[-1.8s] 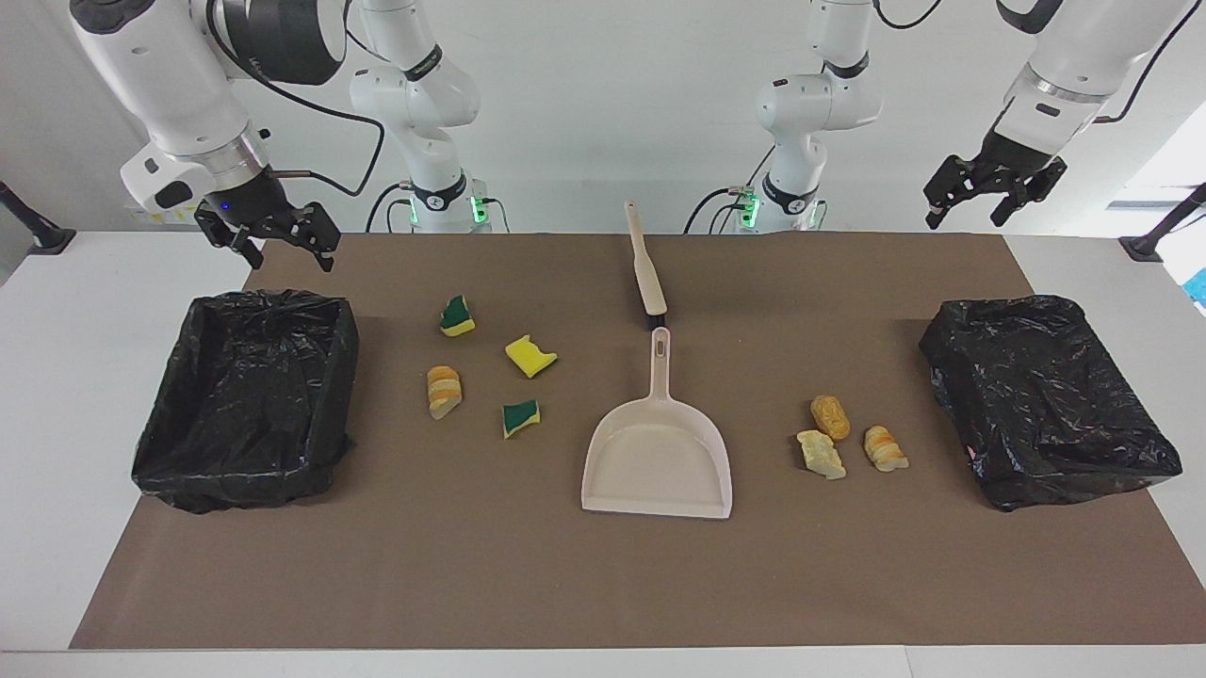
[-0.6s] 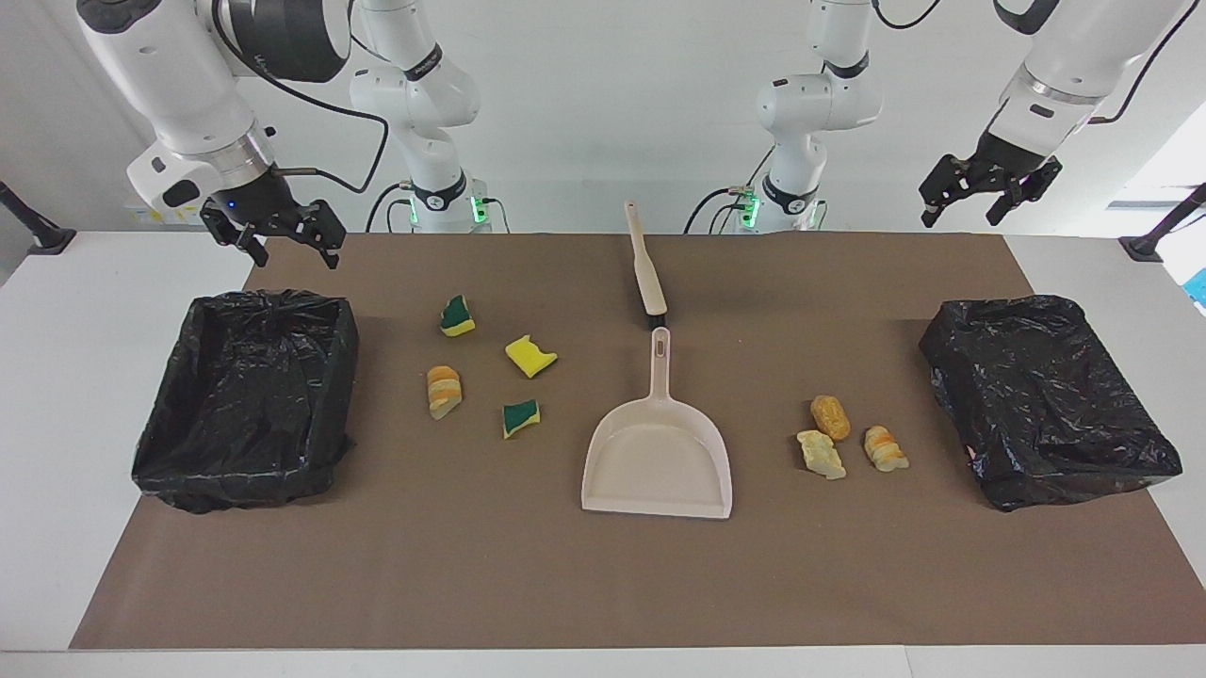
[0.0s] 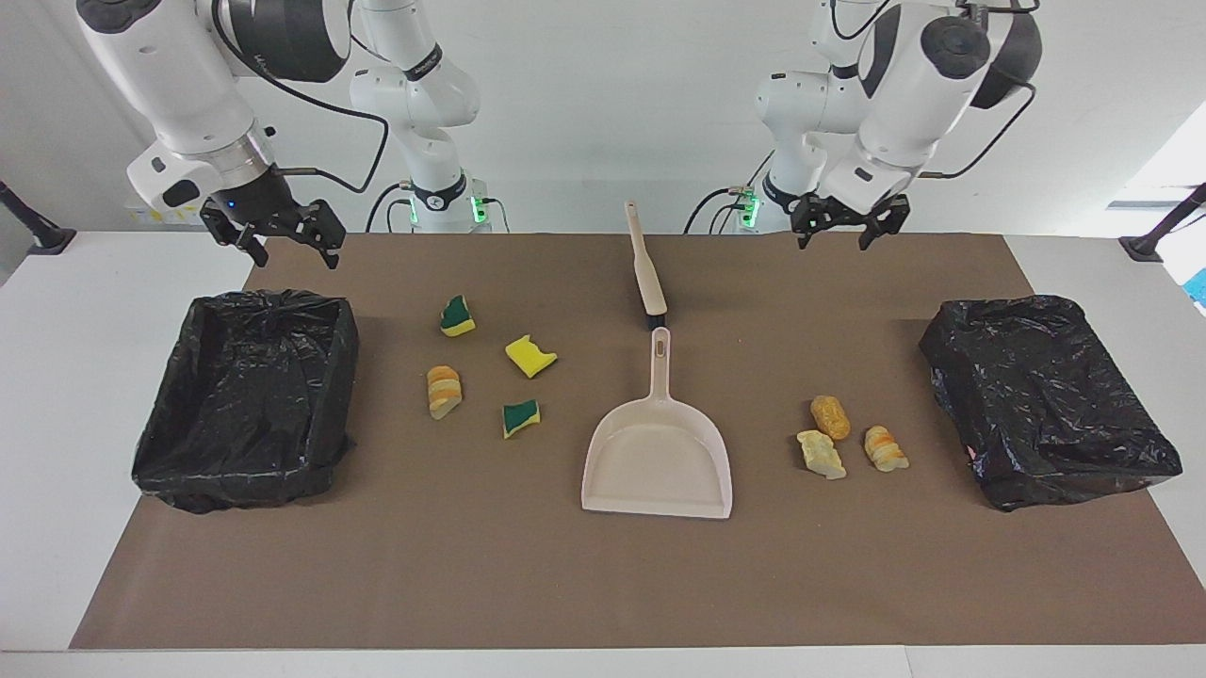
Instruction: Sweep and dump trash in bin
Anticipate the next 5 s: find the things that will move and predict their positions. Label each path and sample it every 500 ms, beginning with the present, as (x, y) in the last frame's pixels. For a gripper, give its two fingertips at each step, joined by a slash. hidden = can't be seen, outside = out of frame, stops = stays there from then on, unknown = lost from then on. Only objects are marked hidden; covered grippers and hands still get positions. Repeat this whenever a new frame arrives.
beige hand brush: (646, 269) (646, 269) (646, 269) (646, 269) (646, 269) (641, 280) (680, 274) (758, 294) (872, 343) (943, 376) (934, 386)
robot's left gripper: (803, 245)/(858, 245) (691, 236)/(741, 237) (629, 251)/(673, 249) (617, 240)/(659, 240) (617, 240)/(658, 240) (632, 247)/(644, 247) (660, 241)/(672, 241) (735, 248)/(748, 247) (851, 304)/(865, 303) (914, 342)/(929, 340) (903, 352)/(918, 350)
robot's right gripper: (266, 262)/(332, 264) (266, 262)/(332, 264) (266, 262)/(331, 264) (267, 262)/(332, 264) (291, 262)/(357, 261) (320, 298)/(386, 294) (355, 345)/(419, 343) (479, 374)/(538, 379) (579, 375)/(634, 383) (623, 373)/(675, 381) (633, 373)/(673, 377)

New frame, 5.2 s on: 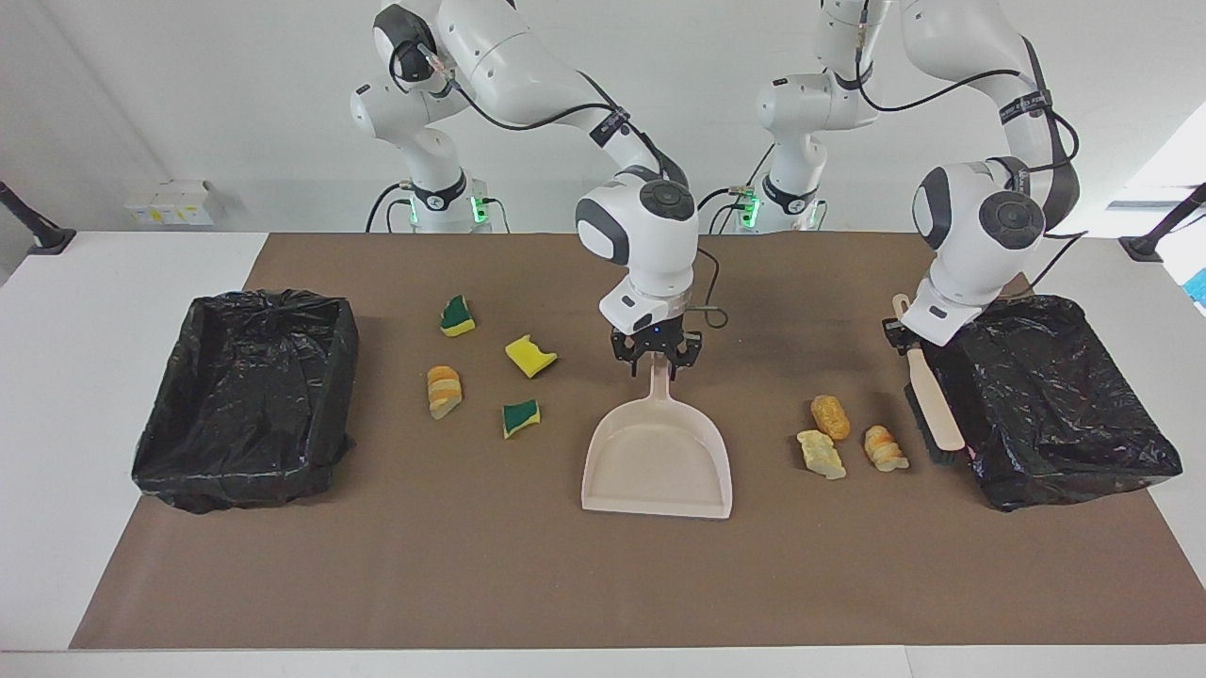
beige hand brush: (931, 390) (931, 390) (940, 390) (920, 401) (898, 401) (813, 392) (814, 386) (798, 394) (764, 394) (696, 375) (714, 360)
pale pink dustpan: (658, 452) (665, 454) (626, 458) (591, 413) (601, 396) stops
brown bread roll: (829, 416) (829, 416) (829, 416) (829, 416) (829, 416) (778, 398) (762, 395) (757, 393) (733, 385) (663, 363) (656, 360)
pale yellow bread piece: (820, 454) (820, 454) (820, 454) (820, 454) (820, 454) (776, 447) (754, 443) (749, 443) (723, 441) (649, 433) (637, 428)
striped croissant piece: (884, 448) (884, 448) (884, 448) (884, 448) (878, 448) (798, 432) (780, 431) (774, 430) (745, 425) (667, 410) (669, 412)
robot's left gripper: (903, 352)/(917, 350) (902, 352)/(917, 351) (900, 358)/(914, 355) (888, 363)/(901, 362) (872, 364)/(886, 363) (797, 350)/(811, 350) (823, 343)/(838, 343) (812, 348)/(825, 346) (747, 360)/(760, 360) (666, 333)/(679, 334) (693, 325)/(705, 323)
robot's right gripper: (635, 374)/(670, 378) (640, 380)/(658, 379) (580, 382)/(598, 377) (516, 363)/(528, 350) (526, 368)/(533, 354) (528, 383)/(531, 367) stops

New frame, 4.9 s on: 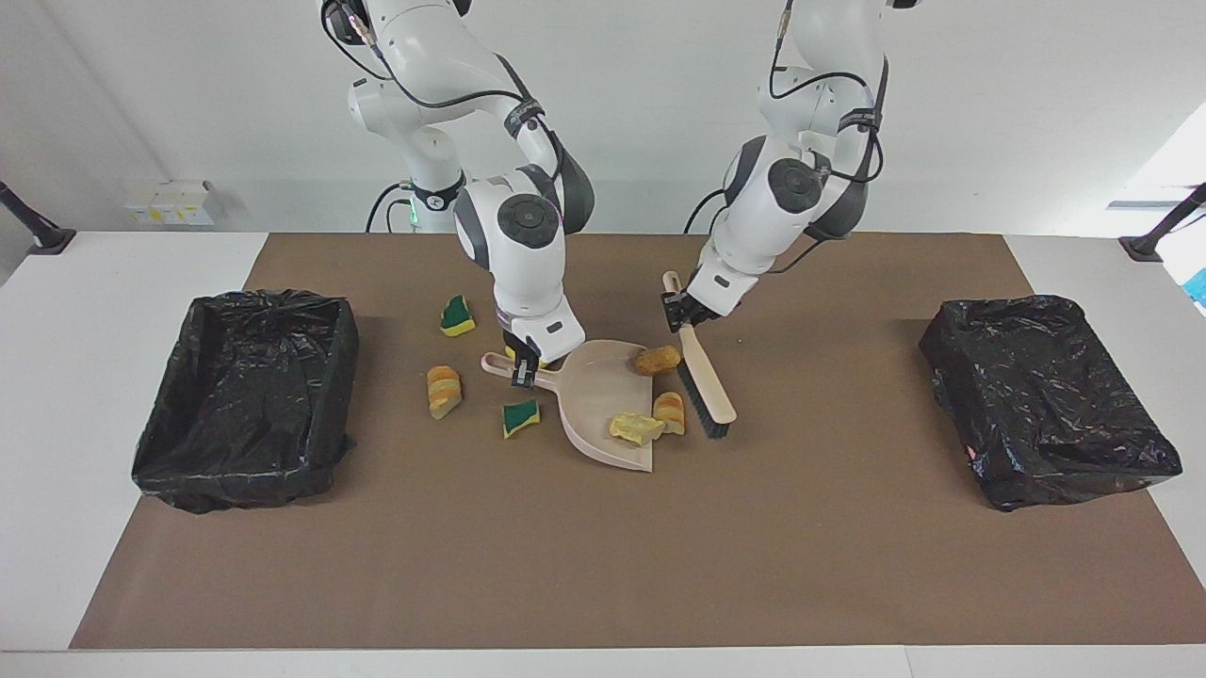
beige hand brush: (703, 369) (753, 330) (705, 330) (677, 340) (672, 357) (709, 378) (673, 370) (660, 367) (711, 340) (740, 306) (673, 298)
pale pink dustpan: (599, 397) (599, 397) (599, 397) (599, 397) (599, 397) (599, 398) (598, 399) (597, 399) (588, 396) (563, 390) (439, 381)
brown bread roll: (656, 360) (656, 360) (656, 360) (634, 366) (619, 371) (619, 370) (613, 366) (609, 363) (599, 360) (574, 352) (465, 339)
pale yellow bread piece: (637, 428) (637, 428) (637, 428) (633, 435) (629, 441) (628, 440) (620, 437) (614, 436) (608, 433) (584, 425) (458, 422)
striped croissant piece: (669, 412) (669, 412) (669, 412) (660, 420) (654, 426) (649, 422) (628, 408) (613, 397) (606, 394) (581, 386) (466, 377)
robot's left gripper: (673, 329)/(686, 328) (721, 297)/(732, 293) (675, 300)/(687, 297) (643, 312)/(655, 313) (660, 311)/(673, 312) (706, 348)/(719, 350) (671, 344)/(684, 348) (656, 322)/(670, 325) (710, 320)/(724, 320) (723, 257)/(738, 256) (649, 263)/(662, 262)
robot's right gripper: (527, 387)/(530, 372) (526, 388)/(530, 372) (526, 388)/(530, 372) (526, 388)/(530, 373) (526, 388)/(529, 373) (526, 388)/(529, 373) (526, 388)/(529, 373) (524, 388)/(527, 373) (524, 392)/(527, 377) (482, 382)/(485, 367) (345, 368)/(353, 351)

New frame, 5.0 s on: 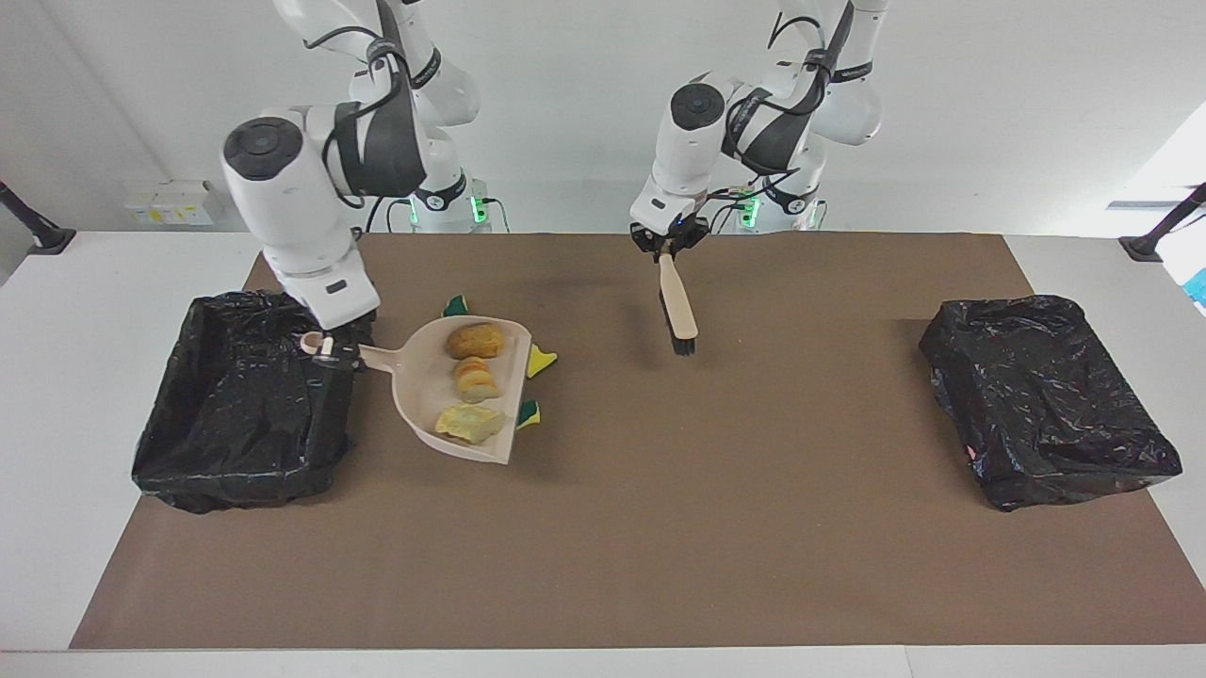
beige hand brush: (675, 298) (652, 304) (639, 309) stops
pale pink dustpan: (450, 382) (304, 360) (191, 348) (179, 339) (194, 331) (259, 338) (349, 371) (437, 389) (546, 415) (625, 455) (648, 465)
brown bread roll: (475, 341) (341, 321) (244, 314) (285, 339) (311, 354) (311, 354) hidden (311, 356) stops
pale yellow bread piece: (469, 424) (323, 400) (217, 390) (245, 417) (262, 433) stops
striped croissant piece: (477, 379) (335, 359) (232, 354) (278, 375) (301, 390) (292, 394) hidden (290, 394) stops
robot's left gripper: (654, 261)/(667, 260) (622, 272)/(634, 271) (620, 277)/(637, 276) (622, 283)/(666, 278) (699, 326)/(745, 316) (797, 342)/(845, 336) (866, 307)/(918, 308) (893, 230)/(951, 234) (902, 222)/(963, 225) stops
robot's right gripper: (358, 369)/(366, 352) (193, 351)/(203, 334) (80, 320)/(91, 302) (67, 311)/(78, 292) (59, 288)/(70, 270) (156, 299)/(169, 282) (278, 304)/(298, 292) (392, 296)/(413, 291) (534, 334)/(553, 332) (621, 377)/(639, 377) (622, 389)/(667, 386)

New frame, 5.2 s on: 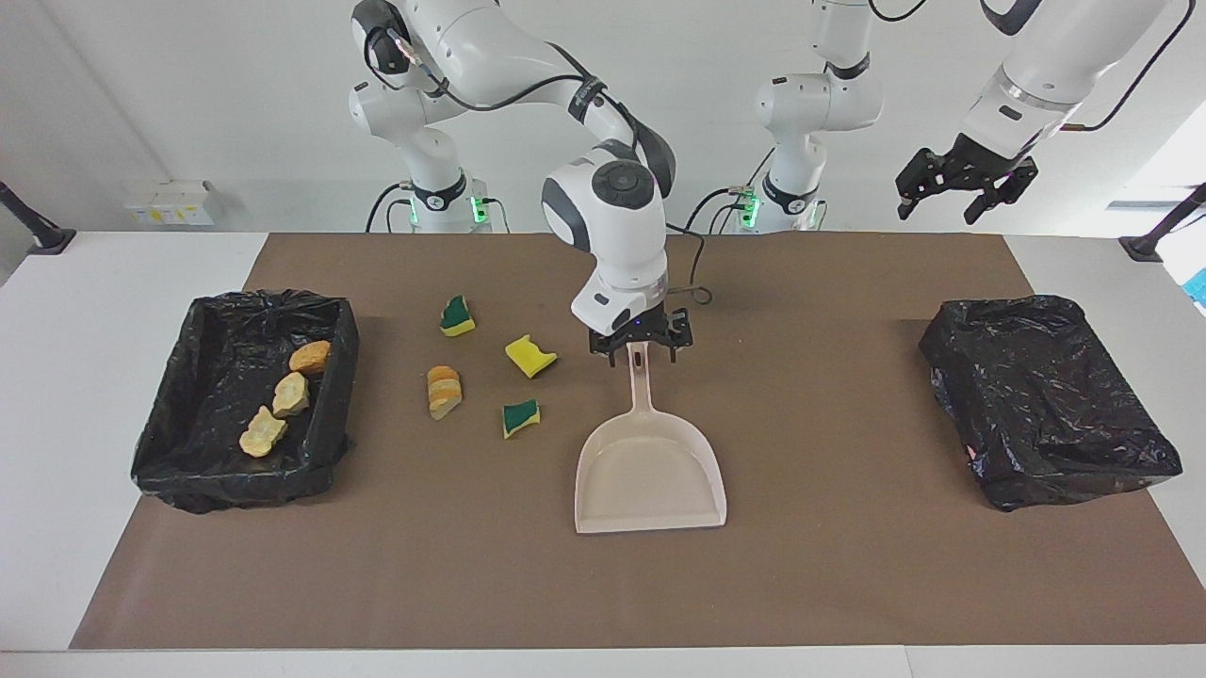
beige hand brush: (631, 303) (631, 303) (631, 303) (631, 303) (631, 303) (631, 303) (601, 298) (519, 303) (440, 305) (444, 280) (459, 291)
robot's left gripper: (905, 215)/(967, 218) (905, 215)/(967, 218) (905, 215)/(967, 218) (905, 215)/(967, 218) (905, 215)/(967, 218) (905, 215)/(967, 218) (906, 215)/(967, 219) (873, 278)/(936, 281) (709, 372)/(765, 372) (639, 380)/(691, 379) (618, 365)/(668, 366)
robot's right gripper: (614, 362)/(669, 358) (594, 286)/(647, 281) (595, 262)/(644, 259) (607, 270)/(653, 267) (614, 274)/(646, 273) (617, 274)/(640, 273) (600, 260)/(612, 261) (536, 256)/(549, 259) (459, 260)/(471, 267) (466, 236)/(476, 242) (482, 249)/(492, 254)

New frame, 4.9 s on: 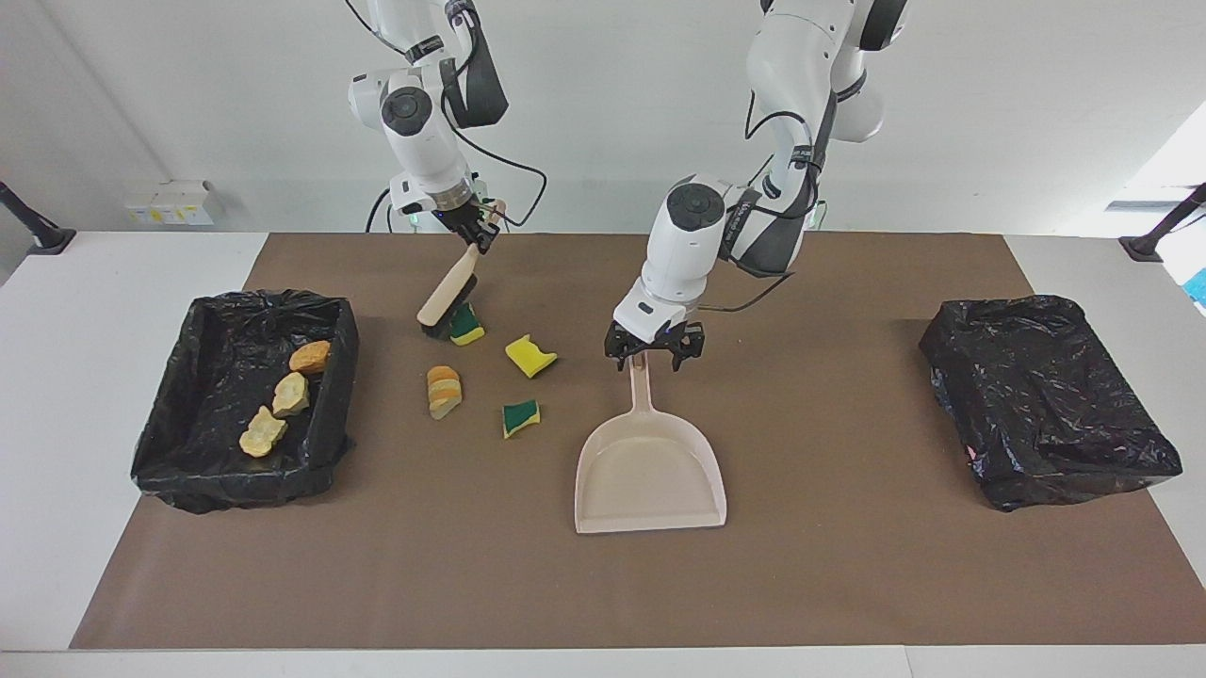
beige hand brush: (452, 284) (484, 312) (494, 337) (424, 347) (410, 350) (430, 357) (468, 355) (485, 353) (500, 350) (539, 350) (587, 345)
pale pink dustpan: (648, 465) (648, 465) (667, 471) (743, 439) (779, 397) (746, 391) (694, 386) (676, 380) (676, 380) (667, 378) (659, 378)
striped croissant piece: (443, 392) (443, 392) (443, 392) (443, 392) (443, 392) (454, 389) (489, 387) (501, 385) (514, 383) (554, 385) hidden
green and yellow sponge piece: (464, 324) (492, 350) (510, 380) (507, 379) (507, 379) (509, 378) (518, 377) (529, 378) (544, 381) (583, 390) (624, 389)
yellow sponge piece: (530, 356) (533, 358) (552, 371) (552, 371) (552, 371) (553, 371) (557, 371) (568, 371) (579, 371) (601, 366) (626, 360)
green and yellow sponge wedge: (520, 418) (520, 418) (520, 418) (520, 418) (520, 418) (520, 418) (520, 418) (520, 418) (520, 418) (540, 425) (553, 429)
robot's left gripper: (621, 367)/(672, 367) (631, 371)/(661, 371) (671, 377)/(689, 379) (775, 343)/(794, 350) (858, 322)/(872, 335) (819, 331)/(831, 345) (762, 326)/(773, 338) (745, 322)/(756, 334) (745, 322)/(755, 333) (732, 318)/(742, 330) (731, 319)/(741, 331)
robot's right gripper: (475, 246)/(485, 251) (500, 274)/(511, 278) (509, 291)/(521, 295) (429, 297)/(443, 298) (396, 310)/(409, 308) (413, 321)/(426, 319) (457, 316)/(470, 314) (481, 313)/(494, 314) (503, 308)/(515, 310) (549, 309)/(561, 311) (587, 305)/(600, 305)

